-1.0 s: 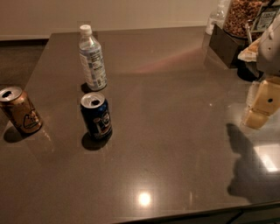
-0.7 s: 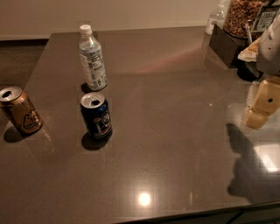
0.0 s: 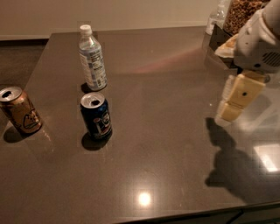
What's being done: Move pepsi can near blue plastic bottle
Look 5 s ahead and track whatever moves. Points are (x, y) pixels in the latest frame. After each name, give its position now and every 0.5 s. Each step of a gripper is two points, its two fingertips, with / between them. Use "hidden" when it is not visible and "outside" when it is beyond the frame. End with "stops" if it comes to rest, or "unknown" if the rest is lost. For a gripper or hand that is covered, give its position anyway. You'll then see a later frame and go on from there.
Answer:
blue pepsi can: (97, 116) (97, 116) (97, 116) (97, 116) (97, 116) (97, 116) (97, 116) (96, 115) (96, 114) (96, 101) (98, 89)
robot gripper: (221, 123)/(217, 53) (184, 120)/(180, 51) (147, 126)/(142, 56) (129, 135)/(120, 65) (112, 144)/(103, 73) (104, 145)/(96, 78) (98, 139)/(92, 82) (94, 129)/(90, 87) (89, 119)/(87, 92) (89, 104)/(88, 79) (90, 90)/(90, 68)

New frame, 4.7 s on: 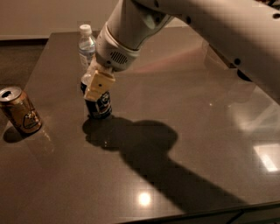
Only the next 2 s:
blue pepsi can: (97, 96) (99, 86) (100, 82) stops
robot gripper: (89, 98)/(89, 73) (90, 86)/(91, 65) (91, 82)/(92, 63) (92, 82)/(93, 64) (92, 82)/(93, 65)

